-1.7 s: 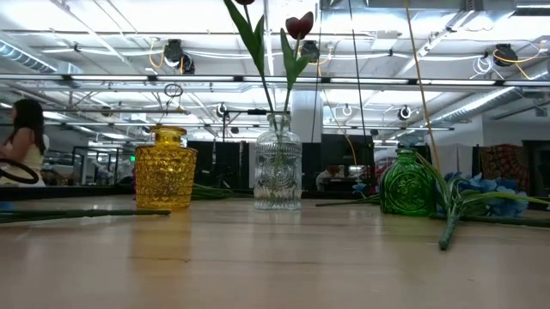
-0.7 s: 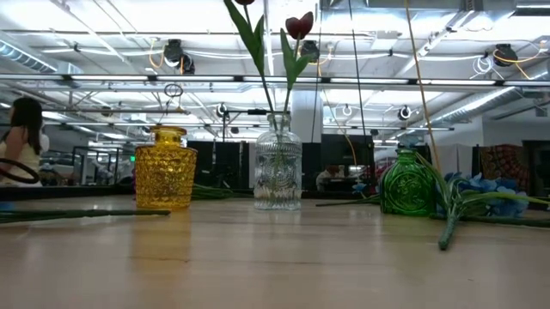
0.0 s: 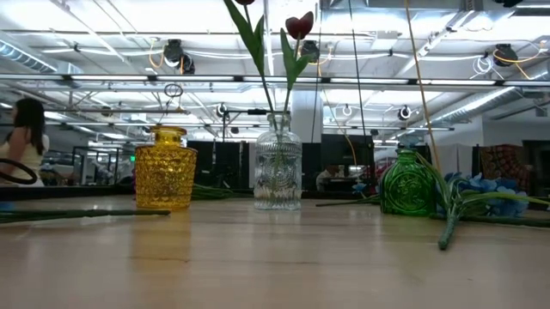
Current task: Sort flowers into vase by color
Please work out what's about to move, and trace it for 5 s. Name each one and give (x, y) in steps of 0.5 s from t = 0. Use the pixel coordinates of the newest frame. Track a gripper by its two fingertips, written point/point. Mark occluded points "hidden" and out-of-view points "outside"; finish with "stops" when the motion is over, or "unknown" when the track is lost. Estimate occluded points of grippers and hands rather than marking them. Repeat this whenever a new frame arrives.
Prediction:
red tulip with green leaves: hidden hidden hidden hidden hidden (296, 31) (295, 40) (293, 52) (292, 62) (292, 71) (292, 76)
robot's right gripper: outside outside outside outside outside outside outside (298, 3)/(298, 3) (296, 6)/(297, 11) (308, 3)/(310, 21) (364, 0)/(360, 28)

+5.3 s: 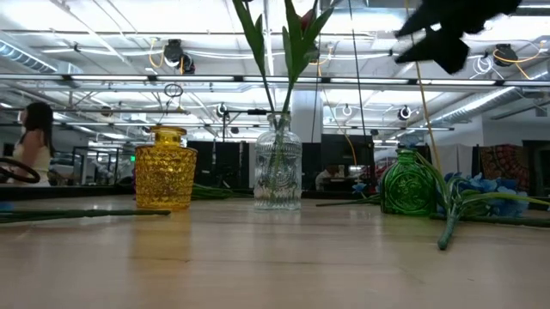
green glass vase: (408, 184) (408, 184) (408, 184) (406, 184) (392, 184) (384, 184) stops
robot's left gripper: outside outside outside outside outside outside outside (165, 62)/(155, 50) (115, 105)/(106, 97) (110, 144)/(102, 140) (133, 162)/(128, 161)
robot's right gripper: (396, 38)/(396, 61) (442, 109)/(443, 120) (440, 149)/(439, 148) (438, 172)/(438, 172) (421, 178)/(421, 178) (406, 172)/(406, 172) (414, 126)/(414, 126) (421, 160)/(421, 160) stops

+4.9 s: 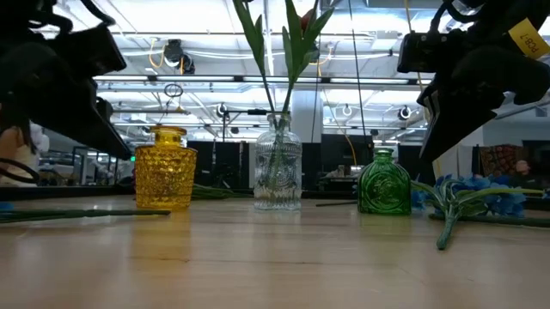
green glass vase: (384, 184) (384, 184) (384, 184) (384, 184) (383, 184) (376, 184) stops
yellow glass vase: (165, 169) (172, 170) (178, 171) (183, 172) stops
robot's left gripper: (129, 158)/(123, 156) (147, 163)/(147, 164) (158, 155)/(153, 151) (174, 180)/(172, 180) (173, 180)/(172, 181) (167, 181)/(165, 181) (143, 100)/(131, 86) (161, 51)/(151, 35) (159, 57)/(150, 42) (158, 62)/(148, 47) (157, 62)/(148, 47)
robot's right gripper: (423, 159)/(423, 159) (423, 159)/(423, 159) (424, 159)/(424, 159) (415, 156)/(415, 156) (404, 181)/(404, 181) (397, 179)/(397, 179) (421, 141)/(421, 141) (403, 146)/(403, 146) (389, 171)/(396, 172) (376, 184)/(396, 186) (376, 186)/(403, 189)

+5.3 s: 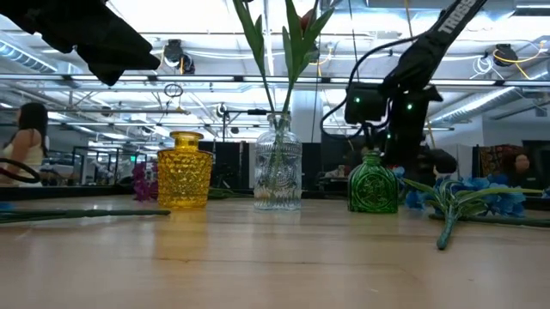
blue flower bunch: (378, 191) (371, 190) (370, 190) (370, 190) (366, 191) (361, 169) (387, 75) hidden hidden hidden hidden
robot's left gripper: (156, 63)/(147, 49) (156, 63)/(147, 48) (155, 62)/(145, 47) (151, 60)/(140, 44) (151, 60)/(140, 45) (151, 61)/(140, 46) (154, 53)/(144, 37) outside outside outside outside
robot's right gripper: (381, 203)/(405, 202) (385, 195)/(397, 192) (381, 175)/(403, 175) (376, 194)/(405, 193) (381, 203)/(394, 202) (385, 181)/(387, 181) (394, 82)/(394, 82) outside outside outside outside

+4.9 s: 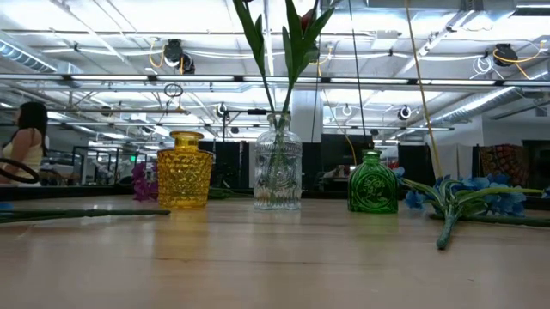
blue flower bunch: hidden hidden hidden hidden hidden hidden hidden hidden hidden (372, 15) (361, 27)
robot's right gripper: outside outside outside outside outside outside outside outside outside outside (357, 19)/(357, 19)

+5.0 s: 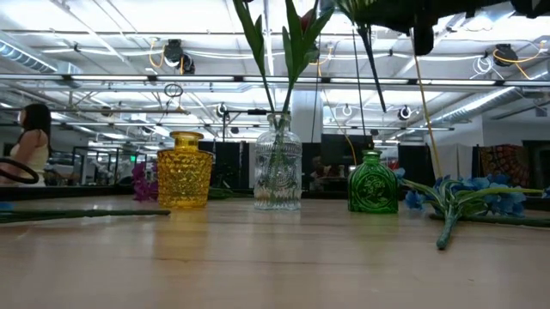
blue flower bunch: (361, 27) (346, 48) (336, 62) (335, 65) (335, 66) (336, 69) (340, 77) (344, 84) stops
robot's right gripper: (357, 19)/(357, 19) (342, 48)/(342, 48) (333, 65)/(333, 66) (333, 67)/(333, 67) (333, 68)/(333, 68) (334, 71)/(334, 71) (333, 69)/(335, 72) (346, 75)/(351, 85) (366, 57)/(371, 76) (408, 40)/(408, 70) outside/(443, 40)

